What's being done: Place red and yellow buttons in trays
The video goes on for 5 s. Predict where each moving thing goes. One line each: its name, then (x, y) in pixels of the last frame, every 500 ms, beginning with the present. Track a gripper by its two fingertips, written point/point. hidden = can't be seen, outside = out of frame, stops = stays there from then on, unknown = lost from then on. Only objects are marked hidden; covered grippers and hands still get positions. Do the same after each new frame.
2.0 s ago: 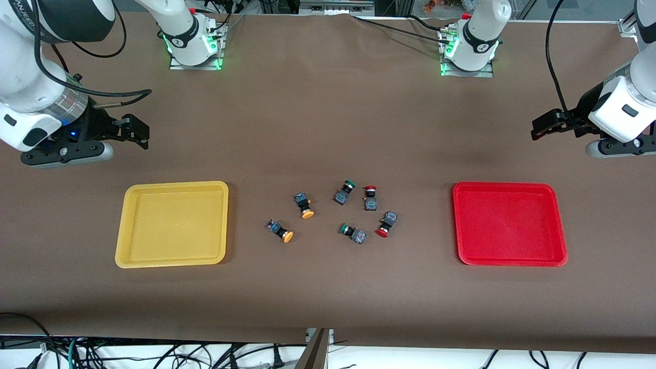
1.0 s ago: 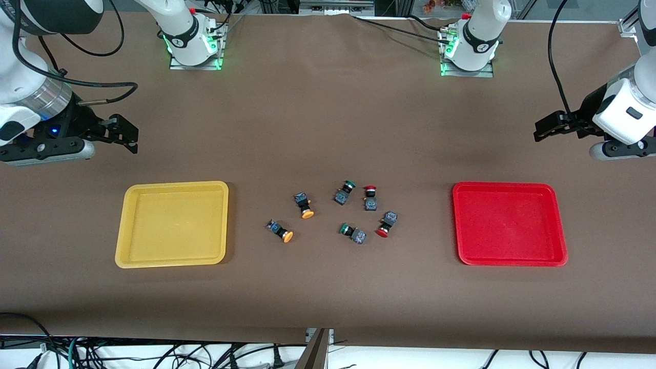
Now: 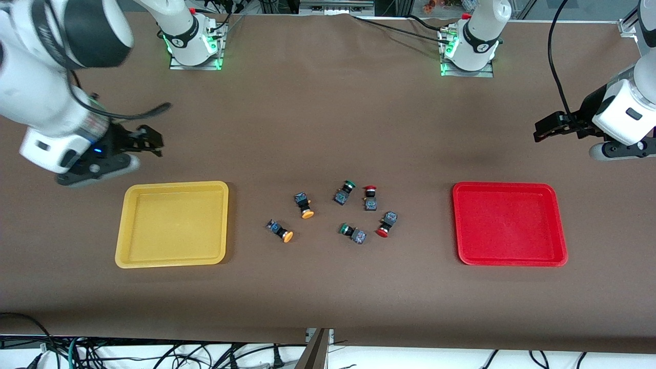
yellow push button: (280, 231) (280, 231) (280, 231) (280, 231) (273, 230) (217, 225) (176, 221) stops
robot's left gripper: (536, 138)/(575, 134) (536, 138)/(575, 135) (536, 138)/(575, 135) (535, 138)/(575, 135) (526, 154)/(565, 151) (475, 185)/(509, 186) (451, 198)/(484, 200) (414, 205)/(443, 208) (386, 204)/(415, 205) (368, 201)/(395, 200) (361, 197)/(387, 195)
robot's right gripper: (120, 166)/(159, 154) (214, 207)/(245, 193) (258, 233)/(284, 218) (268, 239)/(292, 224) (271, 234)/(282, 228) (214, 230)/(223, 224) (173, 230)/(186, 223) (206, 220)/(230, 210) (276, 205)/(299, 200) (290, 206)/(312, 203) (293, 205)/(313, 202)

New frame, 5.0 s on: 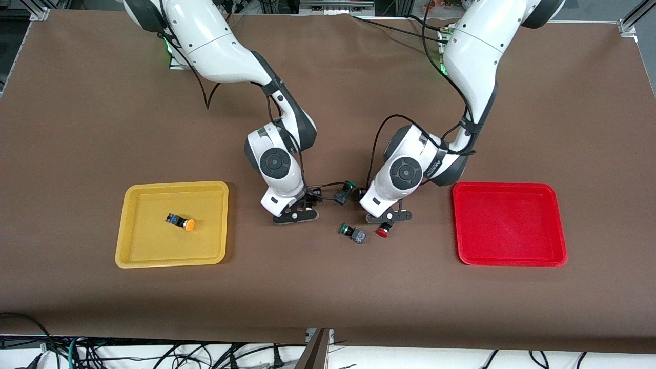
yellow push button: (303, 205) (287, 208) (236, 219) (203, 222) stops
red push button: hidden hidden hidden hidden hidden (463, 225) (482, 222) (483, 219) (485, 218) (485, 217) hidden
robot's left gripper: (361, 197)/(387, 195) (357, 194)/(383, 192) (365, 194)/(374, 193) (368, 199)/(377, 198) (409, 213)/(419, 212) (463, 219)/(472, 220) (474, 214)/(484, 214) (478, 212)/(487, 212) (478, 212)/(488, 211) (473, 215)/(499, 215) (446, 220)/(474, 223)
robot's right gripper: (292, 205)/(313, 202) (294, 207)/(304, 205) (229, 221)/(239, 218) (202, 220)/(217, 216) (188, 224)/(217, 217) (129, 181)/(166, 175) (99, 149)/(139, 143) (91, 150)/(131, 145) (78, 152)/(120, 147) (86, 157)/(127, 151) (87, 157)/(128, 151)

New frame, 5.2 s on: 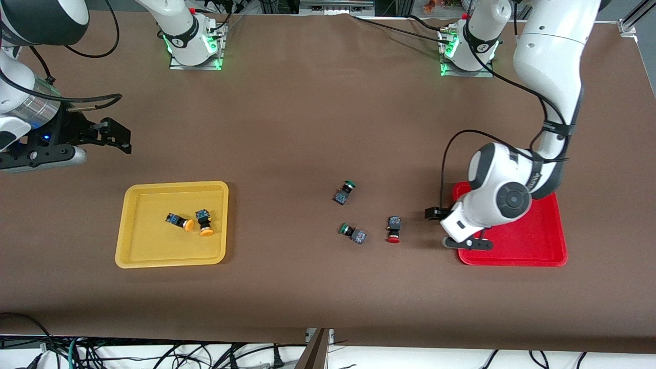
red push button: (394, 230) (394, 230) (394, 230) (394, 230) (397, 235) (437, 239) (491, 240) (532, 231) (525, 222) (521, 222) (520, 223)
robot's left gripper: (430, 217)/(458, 220) (395, 218)/(423, 221) (382, 220)/(409, 223) (382, 218)/(402, 221) (390, 225)/(402, 226) (415, 231)/(427, 231) (481, 228)/(495, 229) (525, 219)/(538, 221) (519, 213)/(531, 214) (514, 214)/(525, 215) (523, 217)/(551, 221)

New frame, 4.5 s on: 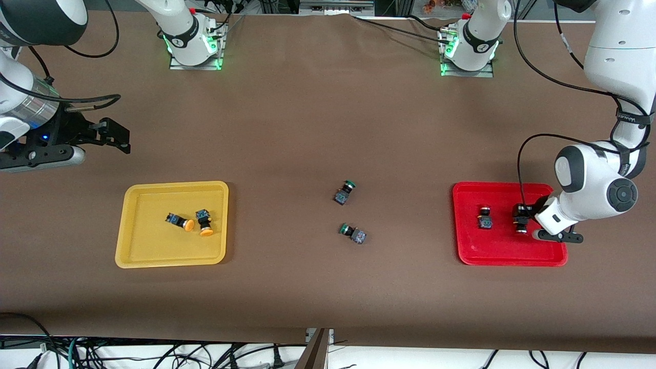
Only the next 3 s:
robot's left gripper: (514, 214)/(526, 215) (523, 217)/(553, 221) (521, 212)/(554, 215) (539, 190)/(576, 194) (560, 167)/(601, 170) (549, 139)/(590, 140) (546, 140)/(587, 141)

